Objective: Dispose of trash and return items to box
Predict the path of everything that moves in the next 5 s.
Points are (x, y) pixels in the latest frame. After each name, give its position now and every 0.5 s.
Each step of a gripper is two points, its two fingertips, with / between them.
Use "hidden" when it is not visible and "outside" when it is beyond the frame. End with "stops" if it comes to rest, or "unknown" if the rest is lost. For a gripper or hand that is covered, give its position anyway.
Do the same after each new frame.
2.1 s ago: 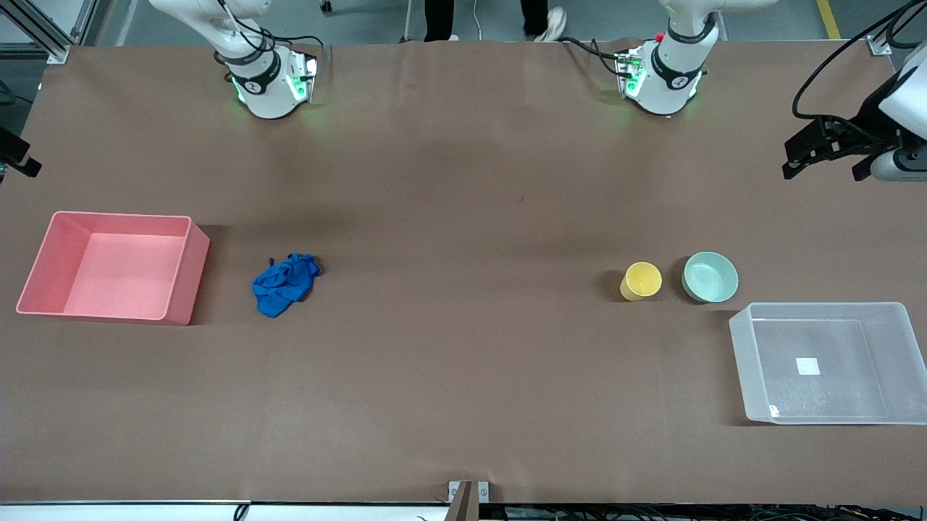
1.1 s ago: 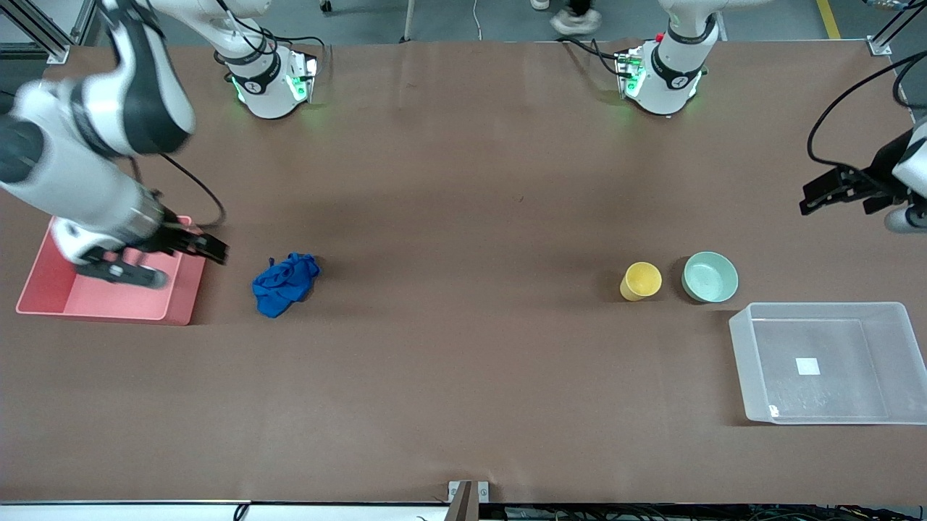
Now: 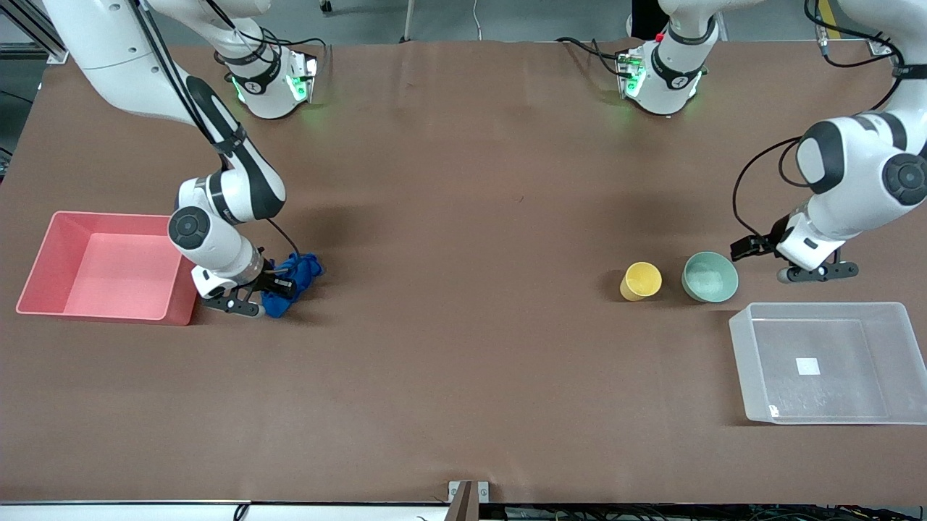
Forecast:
crumpled blue cloth: (287, 284) (268, 273) (215, 250) (166, 252) (119, 261) (133, 278) stops
mint green bowl: (710, 276) (710, 276) (710, 276) (726, 278) (748, 281) (792, 325) (816, 360) (800, 363) (788, 365) stops
robot's left gripper: (735, 257)/(774, 254) (721, 269)/(758, 265) (712, 274)/(740, 272) (725, 277)/(727, 277) (769, 282)/(771, 282) (818, 328)/(820, 328) (844, 365)/(846, 366) (823, 367)/(826, 367) (808, 363)/(815, 363) (826, 361)/(867, 363) (793, 314)/(843, 319)
robot's right gripper: (271, 290)/(291, 294) (278, 290)/(283, 291) (215, 262)/(222, 264) (69, 255)/(77, 255) (90, 271)/(97, 271) (94, 273)/(126, 273) (55, 251)/(102, 258) outside/(41, 182) outside/(46, 177) outside/(42, 176) outside/(32, 173)

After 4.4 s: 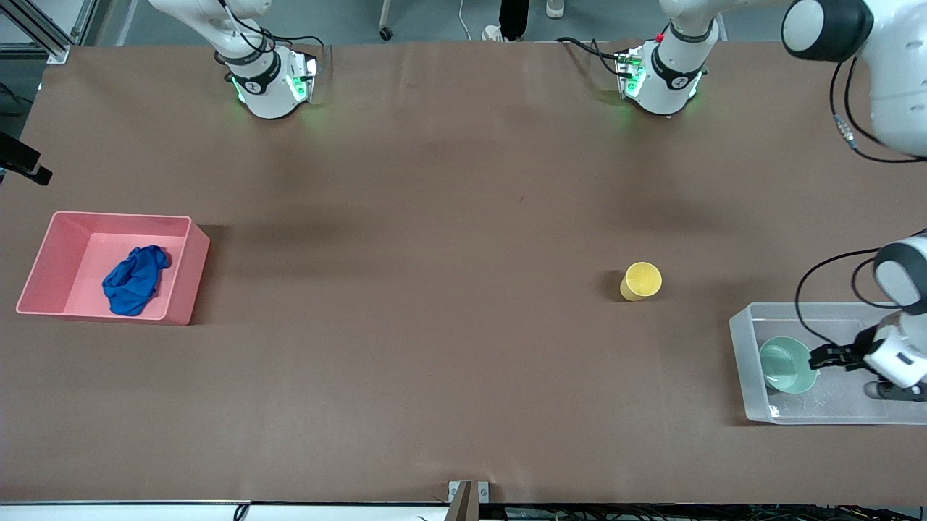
yellow cup: (640, 281) (640, 281) (640, 281) (640, 281) (646, 284) (663, 292) (679, 300) (724, 315) (806, 346) (814, 364) (796, 366)
robot's left gripper: (812, 366)/(843, 367) (821, 328)/(872, 333) (713, 287)/(757, 292) (665, 279)/(704, 284) (646, 275)/(681, 280) (645, 281)/(659, 283) (659, 293)/(661, 293) (738, 319)/(739, 319) (828, 356)/(830, 356) (821, 373)/(822, 373) (807, 364)/(817, 367)
robot's right gripper: outside/(46, 177) outside/(32, 173) stops

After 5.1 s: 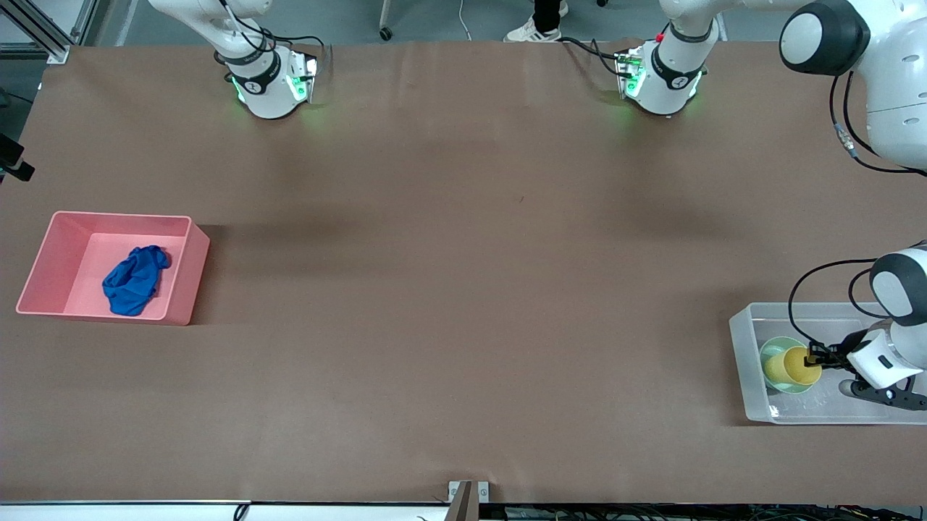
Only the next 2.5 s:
robot's left gripper: (806, 363)/(817, 366) (803, 362)/(846, 371) (814, 324)/(867, 334) (823, 267)/(885, 277) (826, 194)/(899, 204) (840, 167)/(911, 171)

